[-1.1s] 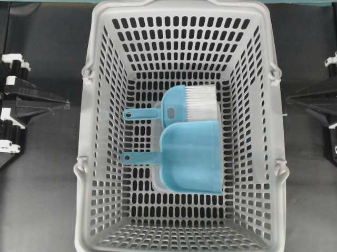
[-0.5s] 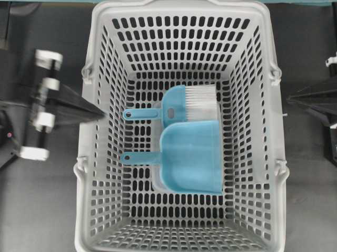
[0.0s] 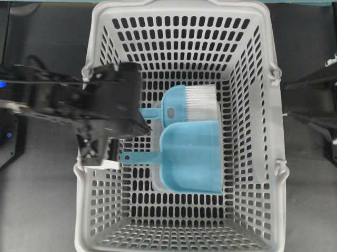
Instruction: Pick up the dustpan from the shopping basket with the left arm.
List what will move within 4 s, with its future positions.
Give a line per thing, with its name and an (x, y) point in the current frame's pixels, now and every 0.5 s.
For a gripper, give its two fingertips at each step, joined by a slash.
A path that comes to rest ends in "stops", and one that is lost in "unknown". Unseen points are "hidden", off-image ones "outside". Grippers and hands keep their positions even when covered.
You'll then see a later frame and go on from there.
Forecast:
blue dustpan: (183, 157) (183, 157) (183, 157) (186, 150) (189, 138) (193, 127) (195, 116) (198, 116) (204, 118)
robot's left gripper: (149, 130)/(148, 135) (157, 123)/(155, 164) (153, 139)/(152, 176) (151, 147)/(150, 170) (151, 148)/(151, 162) (155, 124)/(155, 140) (152, 114)/(152, 132) (161, 119)/(161, 136) (164, 120)/(164, 137)
robot's right gripper: (302, 122)/(299, 84) (306, 127)/(301, 80) (314, 127)/(309, 80) (312, 128)/(308, 82) (312, 129)/(307, 83) (311, 129)/(306, 84) stops

